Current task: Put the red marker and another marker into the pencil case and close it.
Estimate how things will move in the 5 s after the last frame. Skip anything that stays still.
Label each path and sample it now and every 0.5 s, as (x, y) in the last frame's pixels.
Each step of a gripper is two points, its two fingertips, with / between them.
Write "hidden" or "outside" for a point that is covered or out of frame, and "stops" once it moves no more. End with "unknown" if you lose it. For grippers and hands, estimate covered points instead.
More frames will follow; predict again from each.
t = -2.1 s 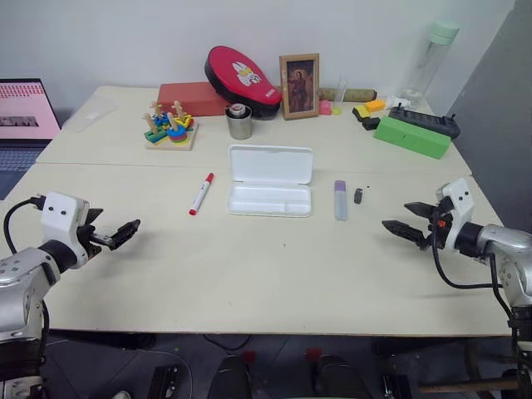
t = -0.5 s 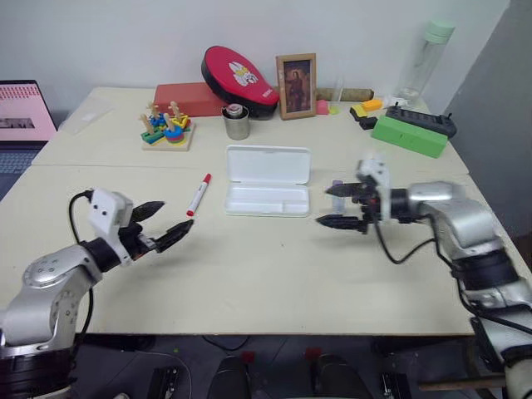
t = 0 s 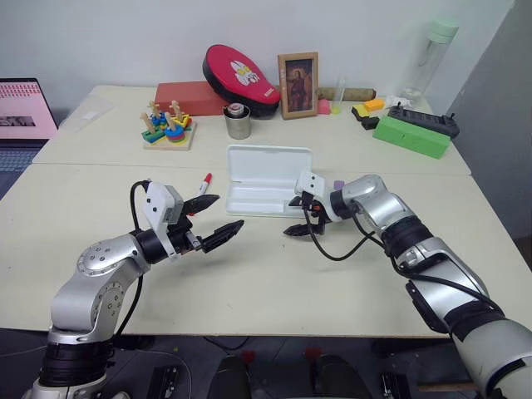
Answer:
white plastic pencil case: (270, 181) (270, 181) (269, 181) (262, 197) (256, 222) (256, 220) (255, 218) (255, 223) stops
red-capped white marker: (201, 194) (201, 194) (201, 194) (201, 194) (201, 194) (201, 194) (201, 194) (201, 194) (201, 194) (201, 194) (195, 183)
left gripper: (244, 221)/(219, 196) (241, 214)/(215, 193) (239, 215)/(214, 194) (225, 231)/(199, 208) (213, 244)/(187, 219) (210, 225)/(182, 204) (199, 201)/(168, 188) (191, 195)/(158, 184) (192, 194)/(161, 189) (205, 202)/(185, 198) (196, 194)/(187, 191)
right gripper: (283, 232)/(288, 204) (283, 228)/(285, 210) (284, 218)/(285, 211) (280, 235)/(281, 228) (278, 262)/(278, 254) (274, 263)/(273, 242) (271, 258)/(272, 220) (276, 240)/(283, 203) (282, 196)/(296, 160) (289, 177)/(307, 142) (292, 175)/(310, 140)

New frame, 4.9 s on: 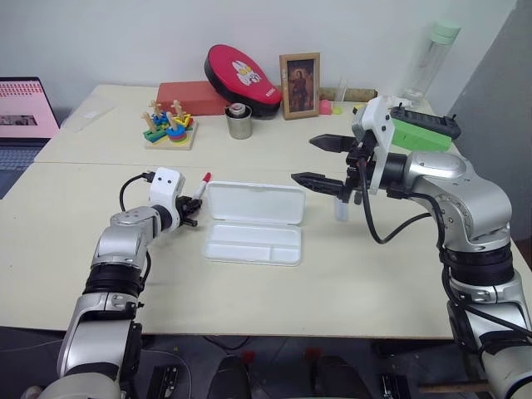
red-capped white marker: (199, 193) (179, 142) (237, 210) (257, 233) stops
purple-capped translucent marker: (340, 200) (340, 200) (340, 200) (340, 200) (340, 200) (340, 200) (340, 200) (336, 189) (326, 162) (316, 135) (245, 211)
left gripper: (200, 203)/(191, 200) (180, 160)/(170, 155) (230, 218)/(227, 210) (248, 237)/(247, 226) (257, 235)/(254, 219) (277, 222)/(267, 200) (297, 209)/(280, 181) (297, 203)/(276, 173) (276, 205)/(255, 175) (256, 206)/(234, 178) (192, 249)/(166, 222)
right gripper: (291, 175)/(309, 140) (298, 175)/(314, 137) (313, 214)/(324, 173) (317, 229)/(328, 189) (317, 228)/(331, 194) (320, 223)/(339, 199) (323, 217)/(346, 205) (323, 205)/(344, 198) (321, 179)/(336, 171) (318, 152)/(328, 145) (256, 221)/(261, 209)

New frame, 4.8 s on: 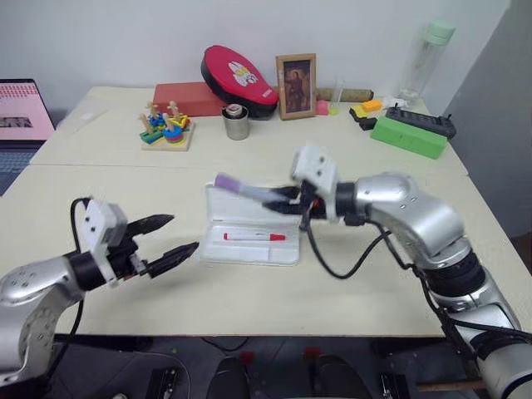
purple-capped translucent marker: (251, 191) (235, 240) (240, 250) stops
small dark eraser: hidden (358, 196) (358, 196) (358, 196) (358, 196) (358, 196) (357, 177) (318, 195) (292, 237) (283, 254) (282, 256)
left gripper: (199, 244)/(175, 216) (183, 258)/(154, 232) (186, 249)/(156, 224) (224, 230)/(197, 204) (270, 212)/(245, 184) (295, 200)/(270, 173) (296, 196)/(271, 169) (264, 230)/(241, 202) (244, 257)/(224, 226) (245, 254)/(225, 222) (241, 216)/(214, 194)
right gripper: (263, 204)/(269, 191) (247, 247)/(250, 235) (245, 258)/(249, 237) (276, 182)/(297, 163) (318, 179)/(344, 168) (344, 197)/(361, 193) (351, 179)/(359, 175) (314, 198)/(317, 192) (286, 239)/(289, 233) (279, 255)/(287, 234) (271, 197)/(284, 172)

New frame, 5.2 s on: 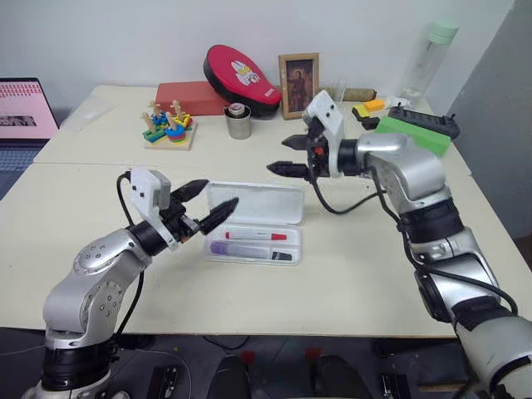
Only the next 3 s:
white plastic pencil case: (255, 223) (255, 223) (254, 232) (252, 240) stops
left gripper: (239, 198)/(208, 180) (219, 185)/(186, 175) (221, 202)/(191, 186) (216, 235)/(191, 211) (207, 222)/(181, 203) (174, 199)/(141, 190) (164, 194)/(128, 186)
right gripper: (267, 167)/(282, 142) (279, 169)/(283, 165) (272, 196)/(274, 192) (268, 230)/(271, 225) (268, 243)/(271, 239) (300, 198)/(311, 188) (317, 184)/(336, 167)

